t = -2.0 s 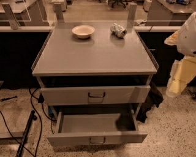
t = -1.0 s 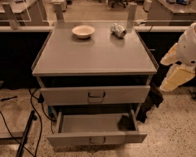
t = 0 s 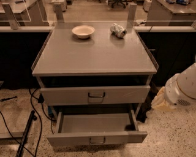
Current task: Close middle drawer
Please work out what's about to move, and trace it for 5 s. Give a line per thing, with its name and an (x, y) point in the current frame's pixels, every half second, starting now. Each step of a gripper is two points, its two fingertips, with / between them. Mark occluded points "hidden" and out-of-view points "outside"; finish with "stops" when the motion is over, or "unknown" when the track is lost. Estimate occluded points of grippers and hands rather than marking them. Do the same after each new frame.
robot gripper: (152, 104)/(153, 107) (151, 111)/(152, 115) (149, 128)/(150, 132) (146, 137)/(146, 140) (145, 140)/(146, 143) (141, 141)/(141, 144) (133, 141)/(133, 144) (128, 142)/(128, 145) (128, 144)/(128, 147) (128, 145)/(128, 148) (126, 145)/(126, 148)

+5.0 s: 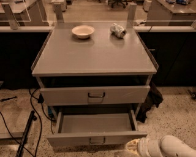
gray drawer with black handle: (97, 126) (97, 126) (97, 126) (97, 126) (97, 125) (97, 123) (96, 120) (96, 116) (96, 113) (96, 111) (96, 109)
robot gripper: (126, 145)/(126, 148) (124, 143)/(124, 146) (123, 142)/(123, 144) (123, 141)/(123, 143) (123, 139)/(123, 142) (122, 136)/(122, 138) (121, 132)/(120, 135) (118, 127)/(118, 129) (116, 123)/(115, 125) (114, 120)/(114, 122) (113, 118)/(112, 120)

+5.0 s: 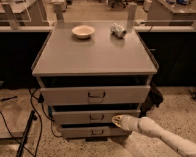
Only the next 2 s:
robot gripper: (113, 118)/(112, 120) (114, 120)/(114, 122) (115, 123)/(115, 126) (116, 128)/(116, 131) (118, 133)/(118, 136)

